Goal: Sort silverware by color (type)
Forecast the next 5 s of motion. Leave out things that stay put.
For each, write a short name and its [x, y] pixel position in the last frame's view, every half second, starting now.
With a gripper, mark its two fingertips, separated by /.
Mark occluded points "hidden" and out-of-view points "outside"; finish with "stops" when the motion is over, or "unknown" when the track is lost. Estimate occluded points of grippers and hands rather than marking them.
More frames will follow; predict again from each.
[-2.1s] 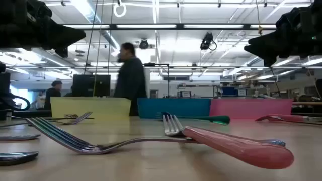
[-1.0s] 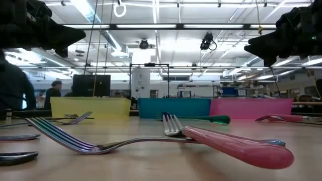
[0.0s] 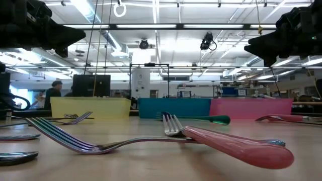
robot's left gripper: [85, 35]/[84, 34] [85, 35]/[84, 34] [84, 23]/[83, 21] [87, 38]/[86, 36] [87, 40]/[86, 38] [87, 35]/[86, 33] [87, 35]/[86, 33] [87, 33]/[86, 32] [88, 37]/[87, 35] [88, 37]/[87, 35] [88, 40]/[88, 38]
robot's right gripper: [248, 44]/[244, 50] [248, 43]/[244, 50] [245, 41]/[243, 47] [244, 40]/[243, 45] [249, 21]/[248, 25] [246, 38]/[249, 40] [239, 49]/[243, 54] [246, 56]/[252, 59] [289, 89]/[298, 92] [301, 102]/[310, 103] [297, 116]/[306, 114]

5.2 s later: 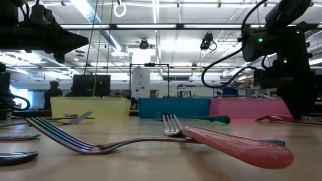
pink-handled fork: [297, 119] [291, 114] [267, 95] [244, 76] [244, 89] hidden hidden hidden hidden hidden hidden
robot's left gripper: [88, 42]/[88, 41] [88, 42]/[88, 41] [88, 43]/[88, 41] [88, 43]/[88, 41] [88, 33]/[87, 32] [90, 40]/[90, 39] [90, 39]/[90, 38] [91, 37]/[90, 35] [87, 8]/[86, 5] outside [86, 2]/outside
robot's right gripper: [298, 120]/[307, 117] [299, 125]/[304, 123] [302, 116]/[304, 115] [237, 74]/[238, 74] [237, 91]/[237, 90] [243, 105]/[243, 104] [244, 106]/[245, 103] [246, 96]/[248, 95] [240, 82]/[244, 84] [239, 78]/[242, 80] [236, 77]/[238, 79]

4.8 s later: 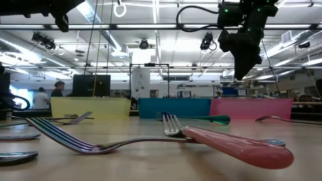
iridescent metal fork: [73, 120] [73, 120] [73, 120] [73, 120] [73, 120] [73, 120] [73, 120] [73, 120] [78, 108] [99, 86] [104, 83]
robot's left gripper: outside [91, 11]/[90, 8] [103, 30]/[100, 23] [78, 61]/[75, 51] [53, 72]/[52, 65] [52, 107]/[52, 106] [51, 124]/[52, 124] [52, 128]/[53, 128] [71, 111]/[71, 111] [105, 81]/[105, 81] [100, 84]/[100, 84]
robot's right gripper: [236, 77]/[239, 80] [235, 77]/[238, 79] [235, 76]/[238, 79] [235, 77]/[238, 79] [234, 77]/[237, 79] [234, 77]/[236, 79] [234, 77]/[236, 78] [233, 77]/[235, 78] [233, 77]/[235, 78] [232, 77]/[234, 78] [230, 76]/[232, 77]

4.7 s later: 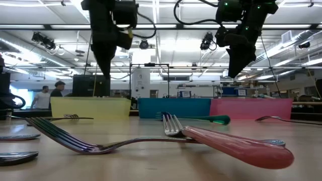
iridescent metal fork: [111, 77] [100, 87] hidden hidden hidden hidden hidden hidden hidden hidden hidden
black fork: [289, 121] [289, 121] [289, 121] [289, 121] [289, 121] [289, 121] [289, 121] [284, 118] [261, 104] [238, 90] [215, 81]
robot's left gripper: [108, 78]/[108, 78] [105, 89]/[105, 89] [102, 104]/[102, 104] [100, 111]/[100, 111] [100, 101]/[100, 101] [109, 84]/[109, 82] [110, 78]/[107, 76] [108, 76]/[104, 73] [108, 76]/[105, 73] [103, 78]/[100, 76] [106, 81]/[104, 79]
robot's right gripper: [230, 76]/[232, 77] [226, 75]/[229, 76] [225, 74]/[228, 76] [225, 75]/[228, 76] [225, 71]/[227, 74] [256, 88]/[260, 90] [280, 114]/[286, 114] [281, 123]/[288, 123] [283, 123]/[284, 123] [246, 102]/[246, 102] [197, 60]/[197, 61]

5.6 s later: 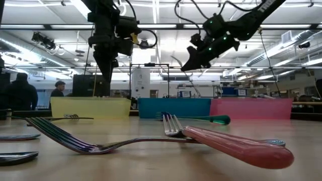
black fork: [51, 119] [51, 119] [51, 119] [51, 119] [51, 119] [51, 119] [51, 119] [51, 119] [51, 119] [51, 119] [64, 112]
robot's left gripper: [108, 83]/[107, 81] [112, 83]/[111, 82] [113, 83]/[113, 82] [114, 83]/[113, 82] [113, 83]/[113, 82] [100, 91]/[99, 89] [82, 100]/[81, 99] [69, 107]/[68, 107] [57, 121]/[57, 121] [56, 124]/[56, 124] [70, 112]/[70, 112]
robot's right gripper: [181, 69]/[181, 69] [173, 88]/[173, 88] [173, 96]/[174, 96] [173, 100]/[173, 100] [172, 99]/[173, 99] [173, 87]/[174, 88] [180, 63]/[181, 64] [182, 65]/[182, 66] stops

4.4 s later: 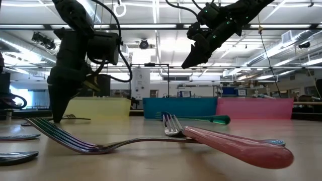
black fork: [50, 119] [57, 118] [94, 87] [124, 72] [142, 73] [160, 74] [171, 86] [176, 95] hidden hidden hidden
robot's left gripper: [57, 124]/[57, 124] [66, 118]/[66, 118] [102, 87]/[102, 87] [131, 71]/[131, 71] [154, 54]/[154, 54] [167, 64]/[167, 64] [175, 87]/[175, 87] [179, 96]/[179, 96] [179, 96]/[180, 96] [165, 80]/[166, 80] [134, 60]/[134, 59]
robot's right gripper: [182, 66]/[183, 67] [182, 66]/[183, 67] [184, 68]/[185, 69] [190, 72]/[191, 72] [192, 73]/[194, 73] [195, 70]/[197, 70] [195, 71]/[197, 70] [195, 71]/[197, 70] [195, 71]/[198, 71] [197, 75]/[199, 75] [191, 79]/[192, 81]

